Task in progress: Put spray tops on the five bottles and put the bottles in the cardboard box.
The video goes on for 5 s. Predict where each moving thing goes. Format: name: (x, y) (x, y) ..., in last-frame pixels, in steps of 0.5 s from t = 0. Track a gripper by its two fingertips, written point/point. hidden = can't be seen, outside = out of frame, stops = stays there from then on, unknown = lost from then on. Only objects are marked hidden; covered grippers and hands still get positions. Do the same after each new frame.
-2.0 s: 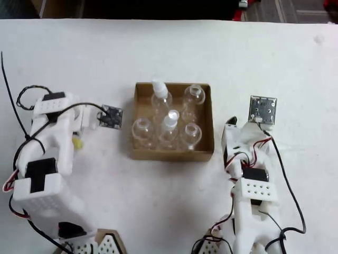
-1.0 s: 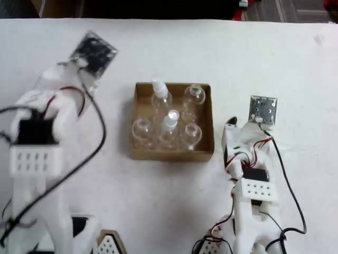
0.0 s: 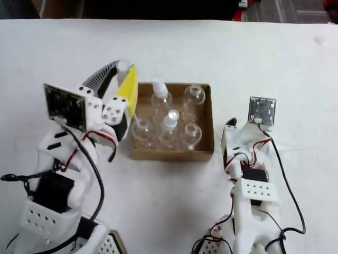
white spray top with tube: (125, 77) (130, 78) (140, 95) (143, 103) (146, 112) (145, 114) (143, 116) stops
left gripper: (119, 60)/(134, 65) (125, 62)/(140, 66) (137, 81)/(152, 84) (140, 90)/(154, 94) (144, 100)/(156, 104) (143, 103)/(158, 108) (127, 106)/(150, 112) (87, 99)/(102, 99) (74, 112)/(85, 109) (77, 115)/(87, 113) (83, 115)/(93, 114)
right gripper: (234, 117)/(248, 124) (234, 117)/(248, 124) (234, 117)/(248, 124) (234, 117)/(248, 124) (234, 117)/(248, 124) (234, 117)/(248, 124) (234, 117)/(248, 124) (234, 119)/(248, 124) (233, 122)/(247, 126) (226, 120)/(241, 122) (192, 118)/(209, 117)

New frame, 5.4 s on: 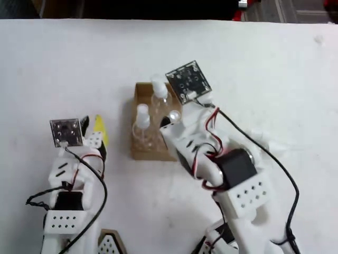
right gripper: (165, 116)/(184, 113) (164, 118)/(180, 113) (162, 117)/(177, 112) (160, 115)/(174, 111) (160, 115)/(174, 111) (160, 117)/(174, 112) (160, 114)/(174, 109) (163, 86)/(178, 81) (208, 71)/(223, 69) (297, 98)/(309, 105) (276, 117)/(283, 106)

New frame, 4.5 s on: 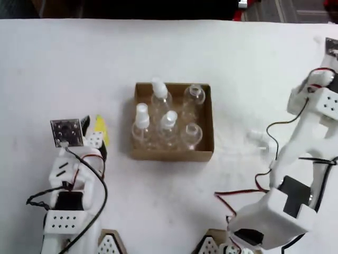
white spray top with tube: (259, 137) (259, 137) (259, 137) hidden hidden hidden (228, 28) (213, 26) (203, 26) (204, 39) (202, 60)
right gripper: (297, 98)/(309, 105) (276, 117)/(283, 106) (257, 141)/(262, 125) (253, 143)/(258, 131) (260, 120)/(265, 110) (239, 57)/(252, 54) (221, 17)/(238, 20) (207, 13)/(224, 16) (196, 11)/(213, 14) (198, 26)/(213, 29) (197, 48)/(210, 51)

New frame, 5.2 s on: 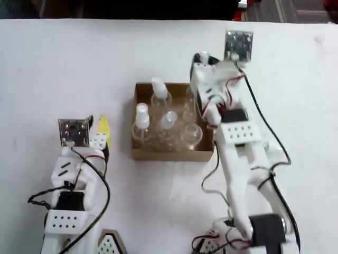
white spray top with tube: (202, 65) (201, 77) (200, 82) (199, 85) (199, 81) (204, 80) (206, 86) (203, 89) (199, 92) stops
clear plastic bottle: (194, 103) (195, 105) (195, 107) (195, 109) (194, 108) (196, 108) (196, 108) (195, 109) stops
right gripper: (197, 53)/(210, 56) (195, 67)/(207, 68) (193, 72)/(205, 72) (193, 75)/(205, 76) (192, 70)/(204, 71) (199, 69)/(210, 70) (196, 76)/(214, 75) (211, 71)/(232, 71) (237, 59)/(260, 62) (277, 105)/(299, 110) (287, 131)/(306, 142)

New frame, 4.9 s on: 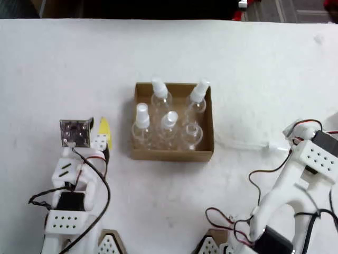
white spray top with tube: (275, 147) (275, 147) (275, 147) (277, 145) (308, 99) (227, 80) (193, 74) (176, 72) (172, 75) (174, 73) (182, 81)
left gripper: (93, 117)/(102, 117) (93, 117)/(102, 117) (93, 117)/(102, 117) (93, 117)/(102, 117) (84, 117)/(95, 117) stops
right gripper: (289, 130)/(309, 140) (278, 135)/(291, 151) (277, 138)/(285, 152) (278, 137)/(285, 149) (316, 82)/(326, 87) (222, 60)/(239, 54) (185, 64)/(200, 55) (166, 67)/(179, 57) (161, 71)/(174, 61) (164, 69)/(176, 59) (173, 76)/(185, 68)

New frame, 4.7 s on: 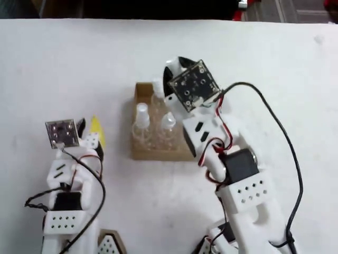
white spray top with tube: (176, 71) (186, 88) (196, 105) (201, 111) (205, 116) (209, 119) (209, 119) (206, 119) (205, 120) stops
clear plastic bottle: (190, 138) (191, 138) (192, 138) (195, 138) (198, 138) stops
right gripper: (166, 66)/(178, 57) (177, 82)/(189, 75) (187, 98)/(200, 93) (192, 103)/(206, 99) (198, 109)/(211, 105) (202, 112)/(215, 108) (202, 114)/(217, 109) (198, 119)/(217, 112) (197, 118)/(217, 112) (198, 115)/(219, 110) (198, 112)/(219, 109)

